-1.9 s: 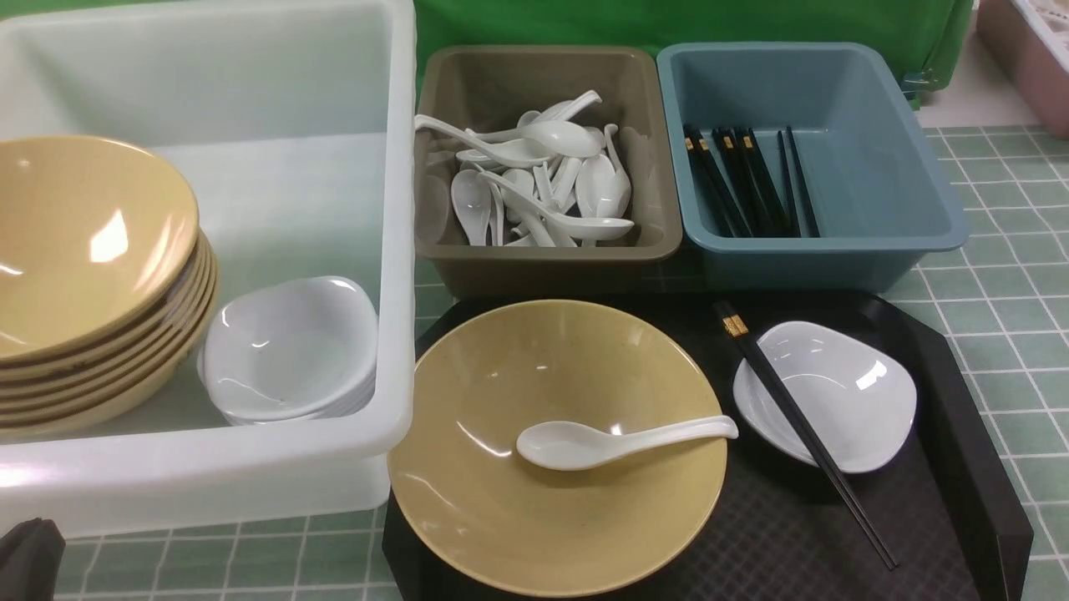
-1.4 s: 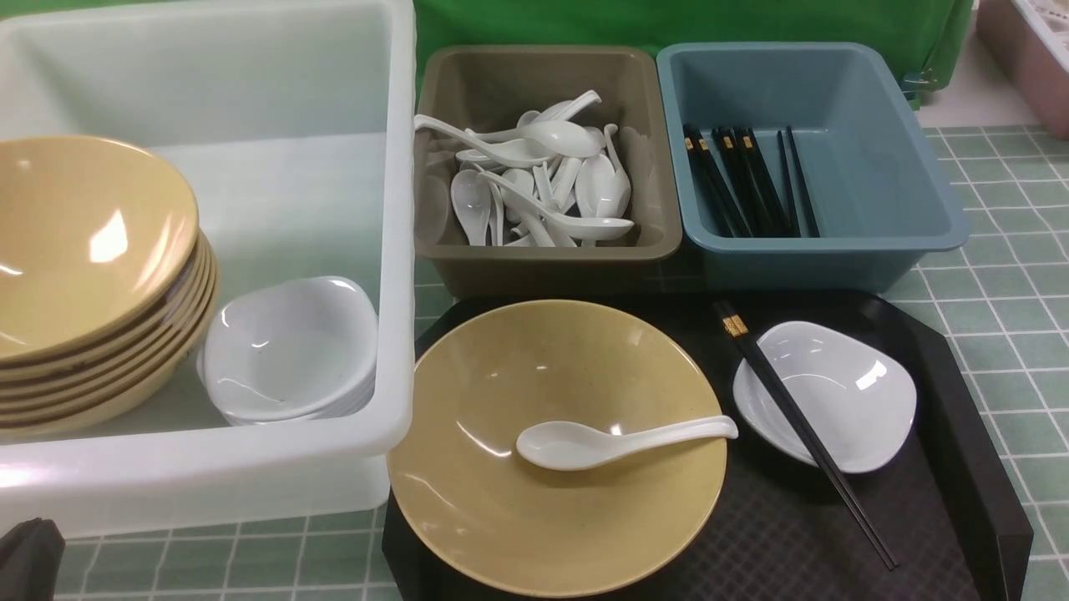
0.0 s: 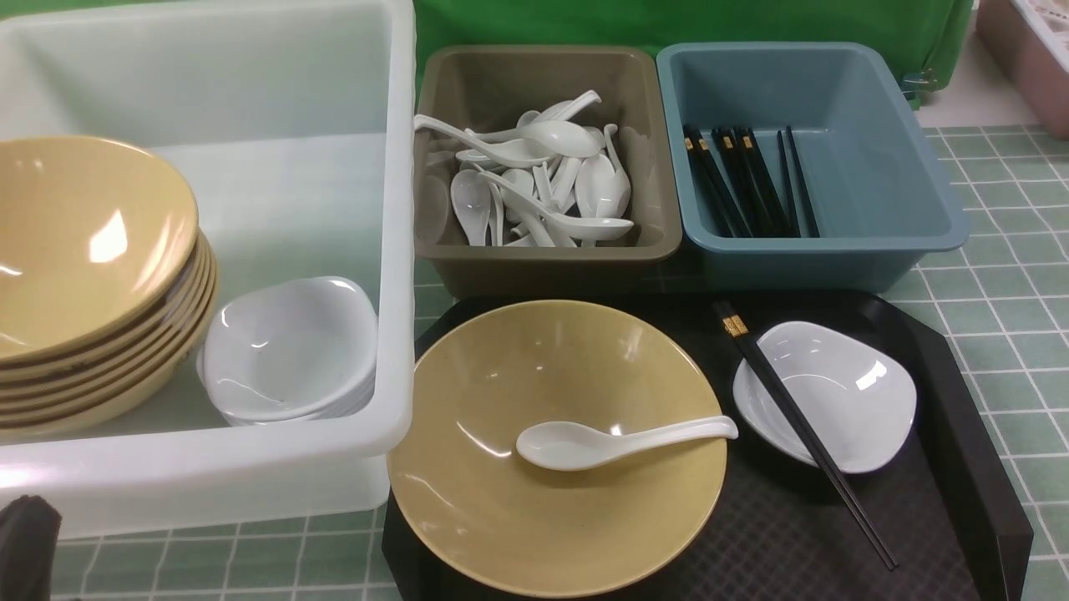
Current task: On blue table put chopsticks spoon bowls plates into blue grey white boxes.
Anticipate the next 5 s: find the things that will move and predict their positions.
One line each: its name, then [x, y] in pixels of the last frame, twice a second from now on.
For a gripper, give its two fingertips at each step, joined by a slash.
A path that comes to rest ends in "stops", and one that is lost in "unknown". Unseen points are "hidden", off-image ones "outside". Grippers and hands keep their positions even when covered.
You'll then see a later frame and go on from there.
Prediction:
black chopsticks with gold bands: [807, 432] [807, 432] [807, 432] [807, 432] [807, 432] [810, 430] [827, 374] [856, 245] [842, 110] [809, 129] [796, 168]
robot's left gripper: [45, 513]/[45, 513] [74, 483]/[73, 483] [3, 407]/[3, 406] [64, 377]/[65, 377] [413, 402]/[413, 402] [446, 431]/[446, 431] [446, 431]/[446, 431] [502, 354]/[503, 354] [557, 84]/[557, 84] [544, 111]/[544, 111] [501, 42]/[501, 43]
robot's right gripper: outside outside outside [1062, 378]/[1067, 374] [822, 409]/[845, 392] [761, 420]/[806, 392] [792, 418]/[808, 408] [828, 267]/[848, 256] [807, 40]/[827, 35] [783, 126]/[800, 125] [780, 110]/[827, 110]

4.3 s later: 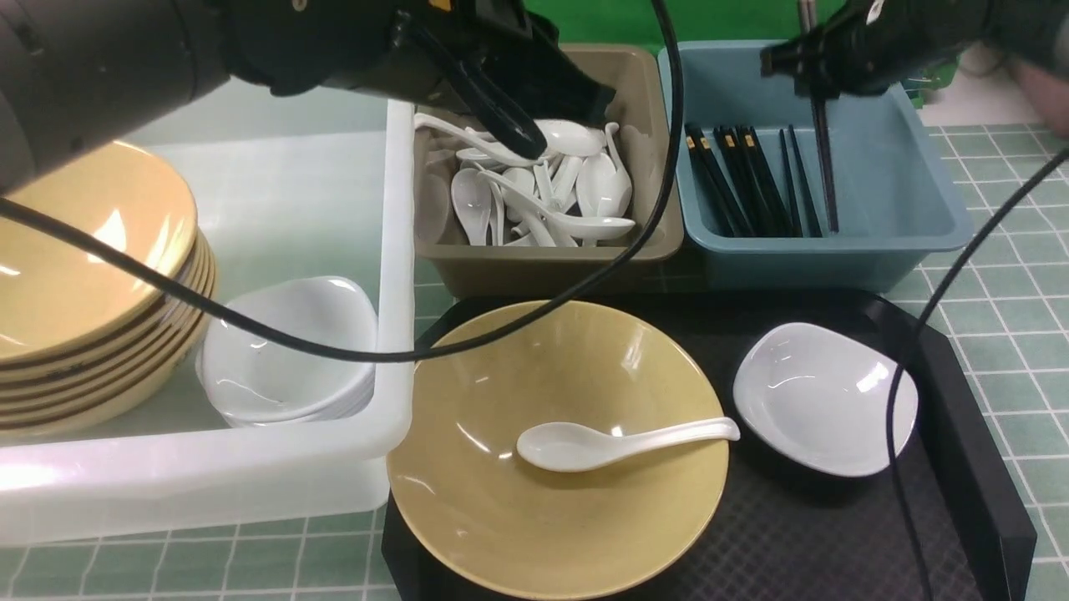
black chopsticks with gold bands: [820, 105] [793, 165] [800, 172] [806, 178] stops
white soup spoon: [618, 442] [618, 442] [618, 442] [618, 442] [618, 442] [621, 447] [599, 345] [571, 176] [570, 134] [579, 173] [585, 199]
robot's left gripper: [555, 79]/[555, 79] [529, 122]/[529, 122] [335, 39]/[335, 39] [234, 357]/[234, 357] [216, 428]/[216, 428] [226, 447]/[227, 447] [243, 428]/[243, 428] [305, 250]/[305, 250] [338, 302]/[338, 302] [342, 184]/[342, 184] [466, 177]/[468, 178]
robot's right gripper: [796, 86]/[814, 86] [774, 151]/[803, 151] [800, 41]/[854, 23] [640, 199]/[668, 142] [603, 461]/[606, 397] [625, 495]/[624, 440] [623, 441]/[624, 410] [551, 111]/[570, 85] [564, 214]/[583, 198] [598, 86]/[644, 50] [752, 29]/[763, 19]

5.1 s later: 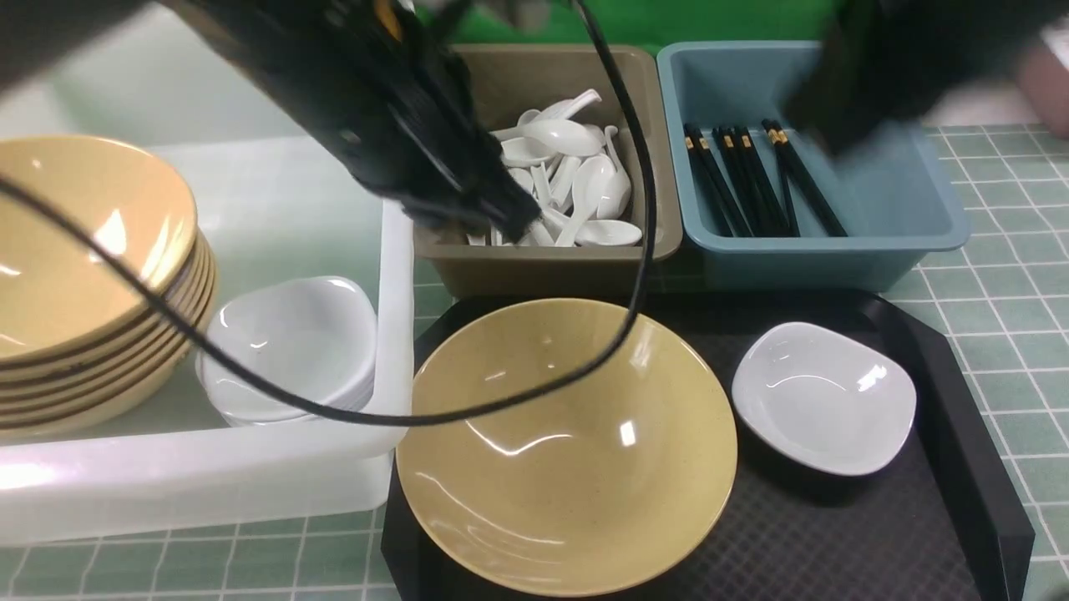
large yellow bowl: [568, 446] [568, 446] [555, 422] [489, 303] [424, 184] [140, 103] [73, 187] [39, 231] stops
robot's left gripper: [475, 215]/[483, 220] [476, 276]/[530, 324] [504, 331]/[547, 367] [541, 344]/[542, 345] [470, 172]/[471, 172] outside outside outside outside [554, 237]/[632, 252] [747, 357]/[819, 384]
robot's right gripper: [805, 128]/[811, 122] [869, 326]/[873, 321] [850, 300]/[855, 294] [828, 264]/[833, 257] [660, 146]/[665, 135] [553, 156]/[558, 144] [392, 215]/[396, 203] [333, 196]/[336, 184] [457, 137]/[462, 125] [993, 216]/[1000, 207] outside

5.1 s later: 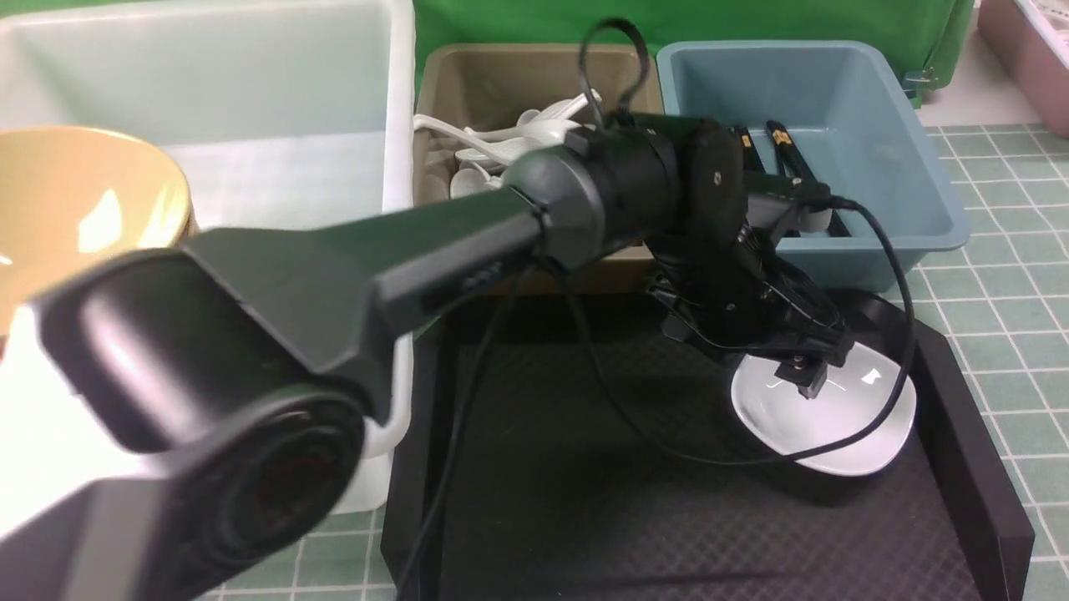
small white dish: [825, 397] [834, 413] [705, 265] [442, 219] [217, 267] [281, 306] [271, 325] [260, 328] [259, 329] [262, 328] [276, 324]
robot's left gripper: [747, 357]/[817, 383] [765, 383]/[780, 389] [725, 258]/[726, 258] [246, 130]/[247, 130] [162, 249]/[163, 249] [226, 290]/[251, 292] [193, 253]/[261, 265] [142, 212]/[164, 219] [168, 334]/[169, 334] [147, 333]/[210, 332] [189, 337]/[223, 334]
robot's right gripper: outside outside [992, 289]/[999, 280] [530, 244]/[535, 232] [419, 277]/[423, 266] [433, 288]/[436, 277] [440, 293]/[444, 282] [475, 250]/[480, 238] [507, 270]/[511, 259] stops

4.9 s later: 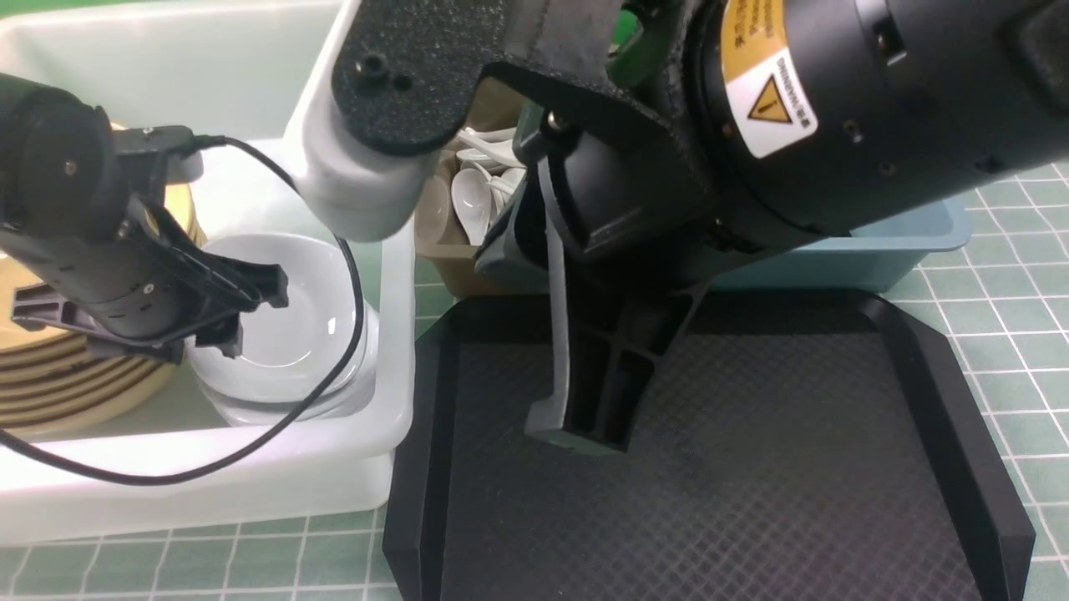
small white dish: [274, 321] [287, 347] stops
robot's left gripper: [185, 341]/[227, 337] [208, 343]/[208, 343] [131, 284]/[131, 284] outside outside outside outside outside outside outside [25, 510]/[25, 510]
robot's right gripper: [502, 267]/[506, 256] [502, 267]/[506, 255] [584, 218]/[589, 206] [897, 291]/[903, 277] [925, 303]/[931, 287] [989, 342]/[996, 327] outside outside stops

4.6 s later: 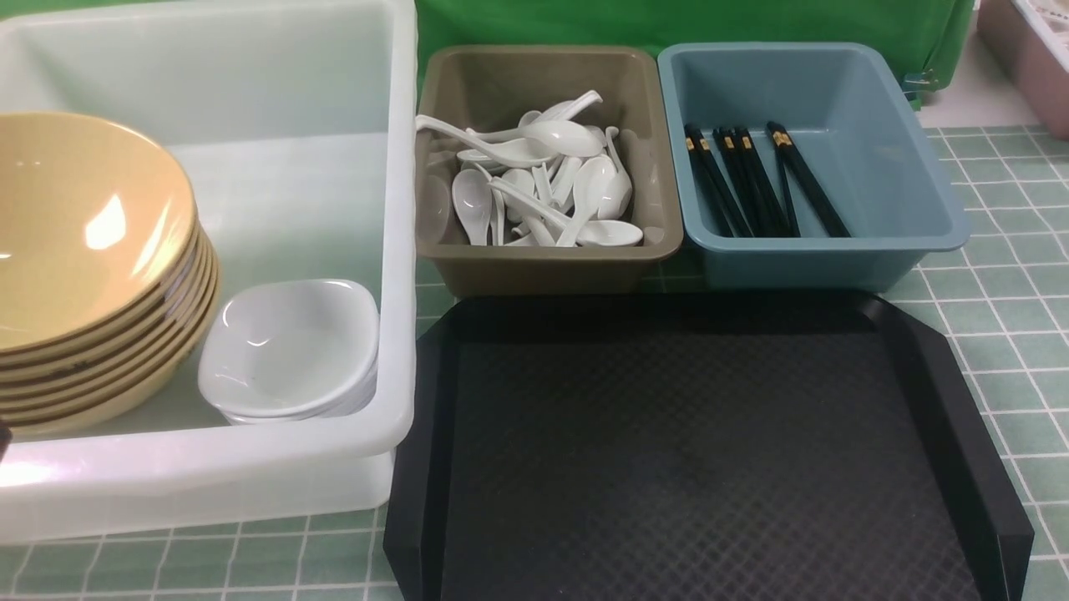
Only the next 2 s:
robot's left gripper: outside [40, 521]/[40, 521] [57, 535]/[57, 535] stops

